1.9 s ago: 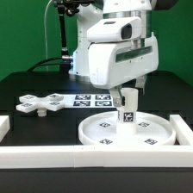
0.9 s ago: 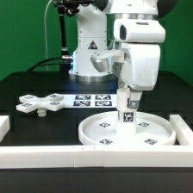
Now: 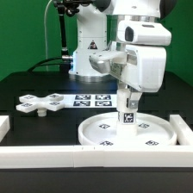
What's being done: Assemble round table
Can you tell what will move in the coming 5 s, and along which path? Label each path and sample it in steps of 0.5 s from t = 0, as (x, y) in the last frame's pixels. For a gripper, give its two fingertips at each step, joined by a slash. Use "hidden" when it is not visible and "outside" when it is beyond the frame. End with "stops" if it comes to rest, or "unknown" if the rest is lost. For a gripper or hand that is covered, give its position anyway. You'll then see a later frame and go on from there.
gripper: (130, 107)/(124, 102) (125, 106)/(130, 102) (123, 106)/(134, 102) (116, 106)/(136, 103) (117, 105)/(137, 104) (118, 104)/(136, 105) (121, 103)/(134, 106) (124, 103)/(130, 107) (131, 102)/(128, 108) (118, 86)/(128, 90) (120, 88)/(130, 93)

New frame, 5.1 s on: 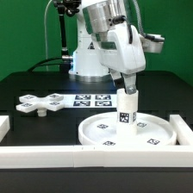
gripper: (119, 88)/(131, 92) (90, 85)/(109, 86) (84, 87)/(112, 84) (83, 88)/(115, 83) (76, 90)/(103, 83) (72, 91)/(100, 84) (44, 87)/(70, 81) (40, 88)/(66, 82) (18, 91)/(46, 88) (24, 92)/(52, 91) (23, 93)/(51, 91)

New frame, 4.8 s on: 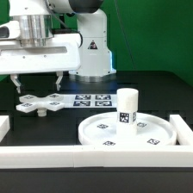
white cross-shaped table base: (41, 104) (41, 104) (41, 104) (41, 104) (41, 104) (41, 104) (41, 103) (41, 103) (45, 98) (66, 84) (77, 76)
gripper: (24, 93)/(52, 91) (23, 95)/(50, 93) (25, 96)/(52, 94) (25, 100)/(52, 98) (26, 100)/(53, 99) (26, 102)/(53, 101) (27, 103)/(53, 102) (31, 103)/(49, 102) (35, 99)/(53, 98) (53, 85)/(73, 84) (63, 75)/(84, 73)

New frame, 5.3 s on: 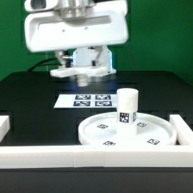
white cross-shaped table base: (80, 73) (109, 69) (123, 69) (126, 75) (125, 77) (126, 79) (128, 80) (128, 83) (127, 85) (127, 88) (127, 88)
gripper: (73, 69)/(95, 67) (104, 67)/(127, 64) (111, 69)/(134, 68) (113, 74)/(136, 73) (112, 75)/(135, 73) (115, 73)/(138, 71) (116, 78)/(138, 76) (115, 82)/(137, 80) (115, 86)/(138, 84) stops

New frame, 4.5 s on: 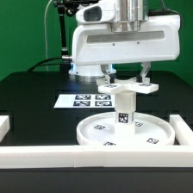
gripper: (114, 86)/(137, 85) (114, 86)/(137, 85) (116, 86)/(136, 86) (119, 85)/(136, 87) (122, 85)/(127, 87) (131, 85)/(125, 89) (132, 85)/(122, 89) (137, 70)/(126, 75) (137, 69)/(133, 73) (132, 69)/(150, 69) (126, 70)/(157, 68)

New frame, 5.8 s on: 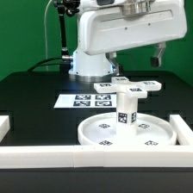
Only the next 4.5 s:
white round tabletop: (127, 132) (127, 132) (127, 132) (127, 132) (127, 130) (127, 129) stops
gripper: (122, 74)/(152, 67) (124, 76)/(143, 70) (126, 83)/(141, 75) (121, 87)/(137, 79) (123, 87)/(135, 81) (127, 83)/(127, 83) (127, 83)/(127, 83) (119, 85)/(133, 77) (124, 84)/(135, 75) (123, 88)/(134, 78)

